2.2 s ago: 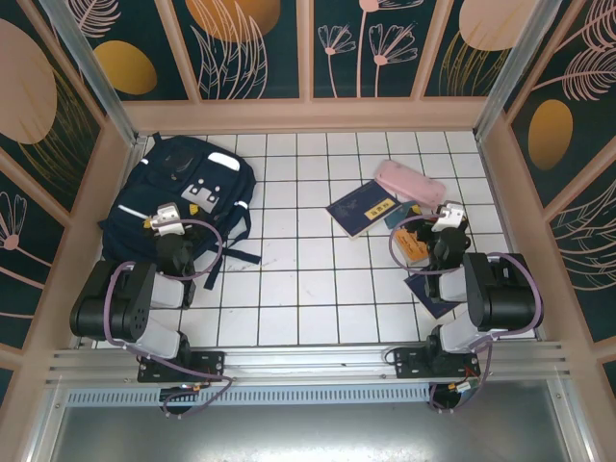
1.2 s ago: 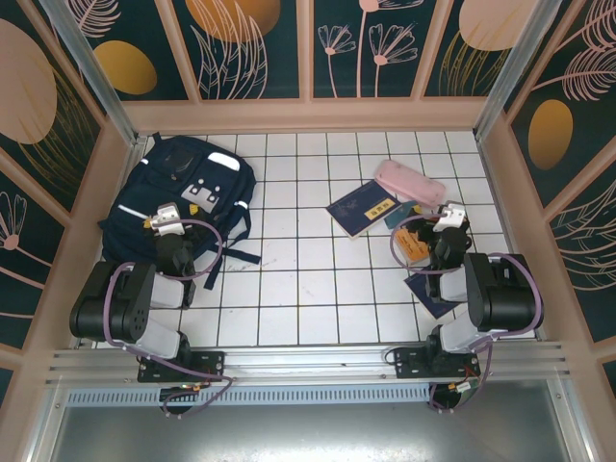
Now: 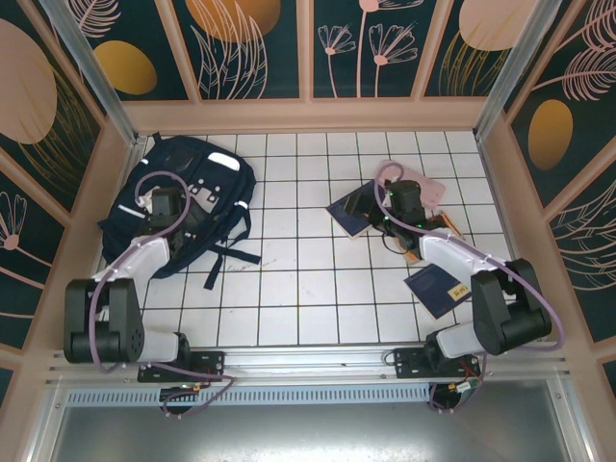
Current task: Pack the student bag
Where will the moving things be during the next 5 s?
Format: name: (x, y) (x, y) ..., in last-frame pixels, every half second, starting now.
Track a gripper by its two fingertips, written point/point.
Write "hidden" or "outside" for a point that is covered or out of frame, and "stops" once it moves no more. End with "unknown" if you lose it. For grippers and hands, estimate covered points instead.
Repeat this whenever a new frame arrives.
navy backpack: (179, 207) (183, 206) (225, 213) (240, 220) (240, 220) (240, 220) (242, 217) (245, 213) (246, 215) stops
left gripper: (156, 214)/(197, 204) (214, 212)/(220, 208) (274, 214)/(280, 209) (286, 220)/(296, 215) (286, 220)/(302, 218) (288, 220)/(300, 217) (287, 209)/(291, 207) (278, 196)/(283, 194) (275, 199)/(280, 197) (271, 203)/(276, 202) (270, 205)/(275, 203)
right gripper: (346, 209)/(371, 193) (327, 215)/(337, 205) (328, 215)/(337, 205) (330, 215)/(338, 204) (331, 215)/(339, 204) (331, 215)/(339, 204) (328, 215)/(333, 205) (319, 213)/(321, 204) (309, 208)/(310, 202) (314, 210)/(315, 204) (313, 212)/(314, 207)

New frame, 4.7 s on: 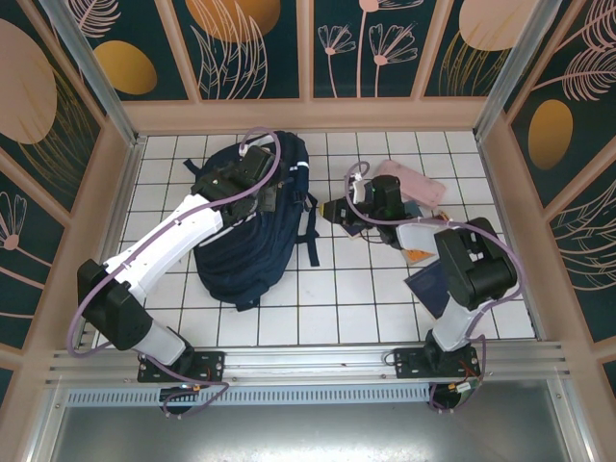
navy backpack: (250, 218) (250, 218) (250, 218) (251, 218) (252, 217) (254, 215) (257, 212) (259, 211) (263, 213) stops
left gripper: (269, 205)/(274, 203) (270, 204)/(275, 202) (270, 203)/(275, 201) (270, 203)/(275, 201) (272, 202)/(277, 200) (280, 194)/(285, 191) (288, 186)/(293, 183) (293, 192)/(300, 187) (293, 219)/(305, 208) (294, 238)/(308, 225) (294, 247)/(309, 236)
right gripper: (320, 212)/(321, 206) (308, 212)/(309, 208) (303, 210)/(303, 206) (301, 212)/(302, 207) (302, 214)/(303, 210) (299, 228)/(300, 224) (296, 242)/(297, 238) (301, 247)/(302, 242) (316, 237)/(317, 231) (327, 232)/(328, 224) (332, 230)/(333, 222)

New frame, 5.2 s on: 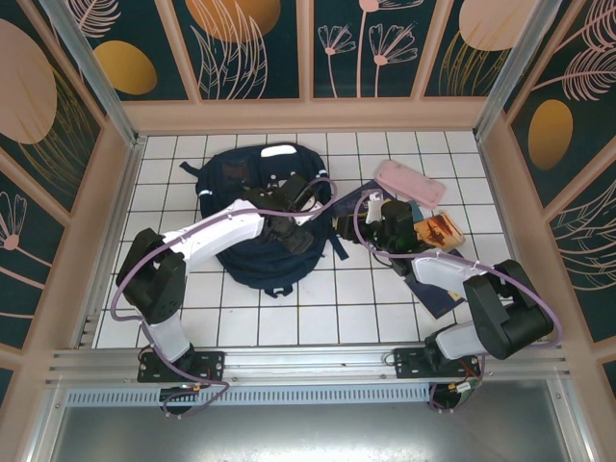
navy backpack: (265, 214) (263, 211) (262, 208) (262, 206) (261, 203) (265, 200) (271, 196) (272, 193) (276, 192) stops
left gripper: (294, 250)/(309, 240) (290, 241)/(301, 233) (286, 232)/(293, 227) (285, 226)/(290, 222) (286, 223)/(291, 219) (295, 212)/(300, 209) (305, 197)/(310, 194) (304, 192)/(308, 189) (298, 198)/(302, 191) (274, 218)/(278, 200) (267, 228)/(270, 209)
right gripper: (334, 230)/(335, 221) (329, 232)/(330, 225) (324, 235)/(325, 228) (320, 237)/(321, 231) (317, 239)/(318, 234) (307, 243)/(308, 239) (285, 251)/(286, 248) (276, 254)/(278, 247) (300, 243)/(298, 228) (324, 219)/(313, 202) (316, 219)/(301, 202)

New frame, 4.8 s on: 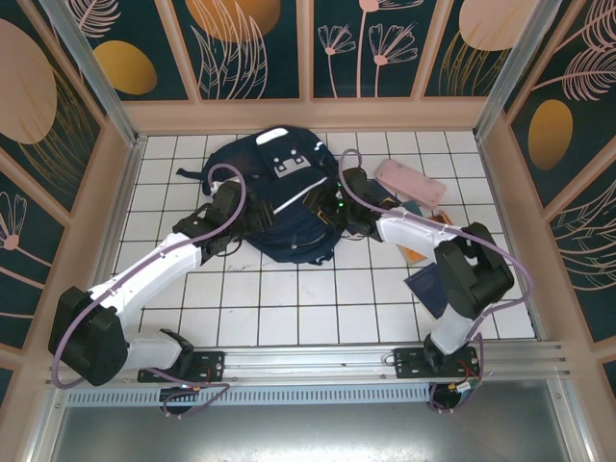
left gripper: (267, 228)/(269, 209) (268, 228)/(270, 209) (277, 240)/(276, 223) (291, 239)/(289, 224) (300, 240)/(297, 227) (292, 246)/(288, 234) (301, 238)/(298, 230) (295, 240)/(292, 235) (281, 252)/(278, 243) (286, 251)/(283, 241) (295, 249)/(291, 240)
right gripper: (320, 217)/(304, 200) (311, 221)/(295, 204) (304, 214)/(297, 205) (297, 204)/(293, 198) (292, 195)/(289, 192) stops

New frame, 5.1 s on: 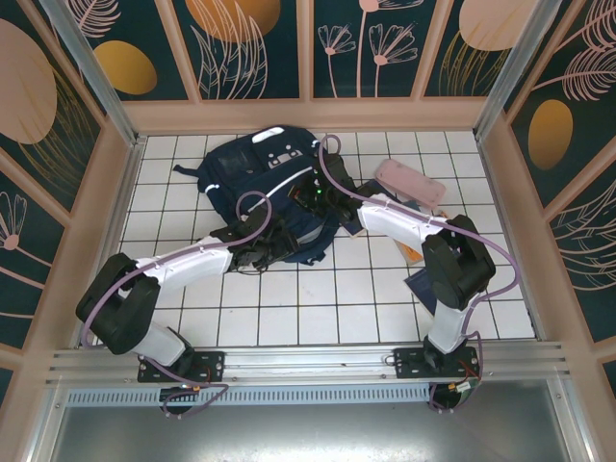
navy backpack: (272, 193) (272, 193) (272, 193) (272, 193) (272, 193) (273, 193) (270, 197) (270, 197) (270, 197) (258, 197) (258, 197)
dark blue book with yellow label: (363, 208) (363, 208) (363, 208) (363, 208) (363, 208) (363, 208) (363, 208) (363, 208) (363, 208) (360, 221) (361, 238)
left gripper: (295, 249)/(292, 241) (285, 254)/(283, 245) (283, 257)/(282, 249) (282, 258)/(281, 252) (275, 259)/(274, 255) (257, 256)/(256, 252) (240, 246)/(238, 242) (253, 233)/(250, 216) (292, 227)/(289, 215) (254, 226)/(252, 220) (278, 221)/(275, 209)
right gripper: (294, 196)/(291, 193) (294, 196)/(291, 193) (294, 196)/(291, 193) (294, 196)/(291, 193) (295, 196)/(292, 193) (296, 196)/(294, 193) (295, 211)/(278, 193) (357, 191)/(348, 177) (355, 207)/(344, 196) (351, 220)/(342, 212) (369, 230)/(361, 221)

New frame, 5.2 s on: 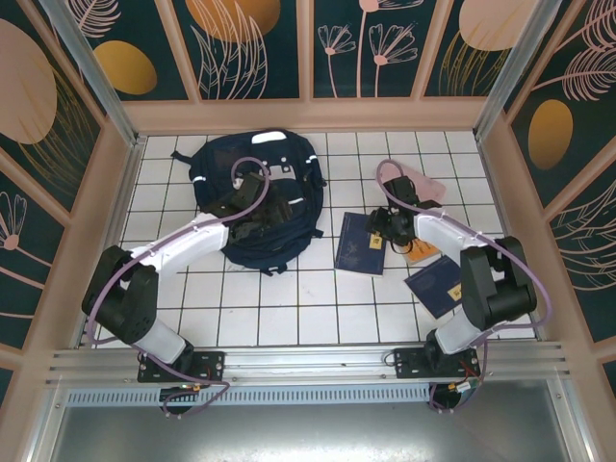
dark blue book with yellow label: (361, 244) (360, 245) (360, 245) (358, 244) (350, 235) (339, 221) (327, 207) (319, 202) (305, 190) (289, 172) (284, 167)
left gripper: (288, 218)/(284, 204) (317, 234)/(316, 220) (346, 250)/(349, 236) (353, 251)/(356, 240) (345, 238)/(347, 233) (331, 220)/(331, 219) (317, 202)/(315, 206) (312, 197)/(310, 201) (301, 185)/(299, 189) (283, 169)/(282, 175) (275, 167)/(275, 172)
right gripper: (375, 234)/(369, 225) (374, 238)/(369, 229) (373, 242)/(370, 233) (371, 235)/(369, 229) (365, 223)/(364, 221) (356, 210)/(356, 212) (346, 197)/(348, 202) (342, 188)/(359, 201) (330, 183)/(355, 206) (309, 182)/(329, 212) (298, 178)/(315, 209)

